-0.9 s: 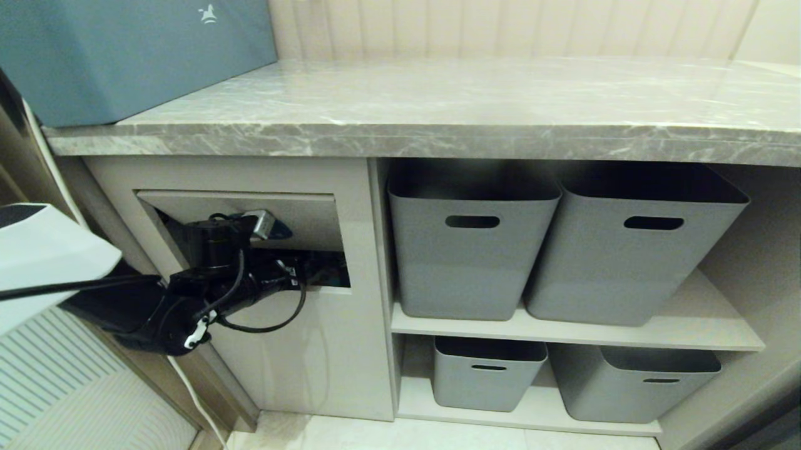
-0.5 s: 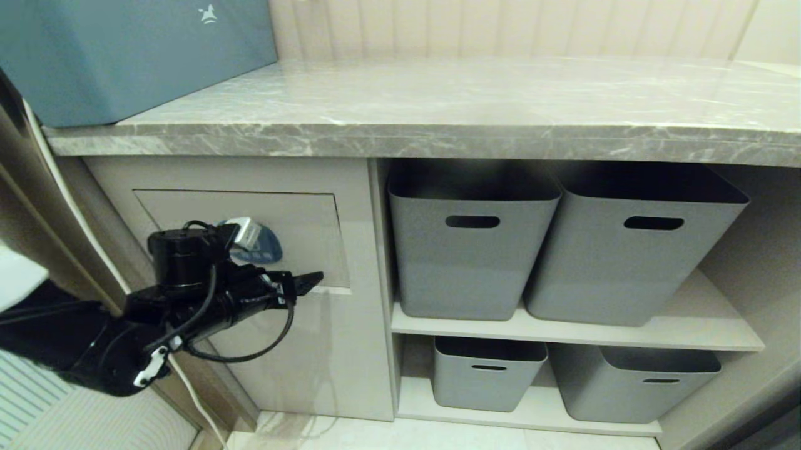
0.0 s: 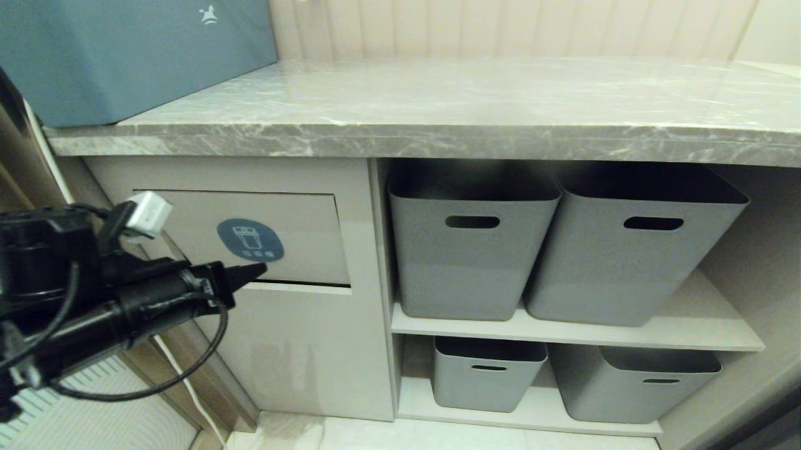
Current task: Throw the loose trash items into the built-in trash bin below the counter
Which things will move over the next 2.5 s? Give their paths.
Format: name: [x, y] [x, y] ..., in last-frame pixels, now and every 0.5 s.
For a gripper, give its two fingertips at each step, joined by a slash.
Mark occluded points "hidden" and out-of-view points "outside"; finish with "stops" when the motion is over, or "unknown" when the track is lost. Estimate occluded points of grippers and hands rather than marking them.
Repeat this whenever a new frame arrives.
robot's left gripper: [235, 261]/[260, 259] outside outside outside outside outside

